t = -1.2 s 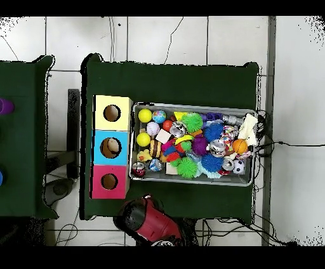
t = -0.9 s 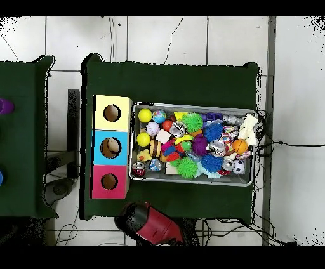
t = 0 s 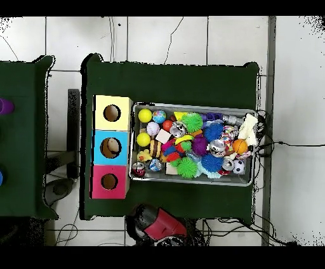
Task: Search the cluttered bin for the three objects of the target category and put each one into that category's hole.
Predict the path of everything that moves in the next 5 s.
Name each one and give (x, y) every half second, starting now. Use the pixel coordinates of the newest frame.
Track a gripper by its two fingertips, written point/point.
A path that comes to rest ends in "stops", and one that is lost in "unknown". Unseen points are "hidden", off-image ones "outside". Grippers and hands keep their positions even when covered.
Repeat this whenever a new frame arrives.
gripper: (155, 226)/(160, 234) (162, 222)/(167, 230) (159, 216)/(164, 224) (158, 215)/(163, 222) (155, 214)/(160, 222) (153, 212)/(157, 220) (150, 209)/(154, 217) stops

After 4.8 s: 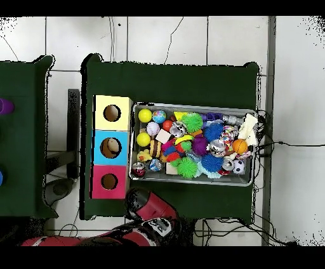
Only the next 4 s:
gripper: (150, 208)/(154, 217) (150, 208)/(154, 216) (149, 199)/(153, 207) (148, 192)/(152, 200) (146, 188)/(151, 196) (144, 185)/(149, 194) (144, 185)/(148, 194) (144, 184)/(148, 193) (152, 171)/(155, 180)

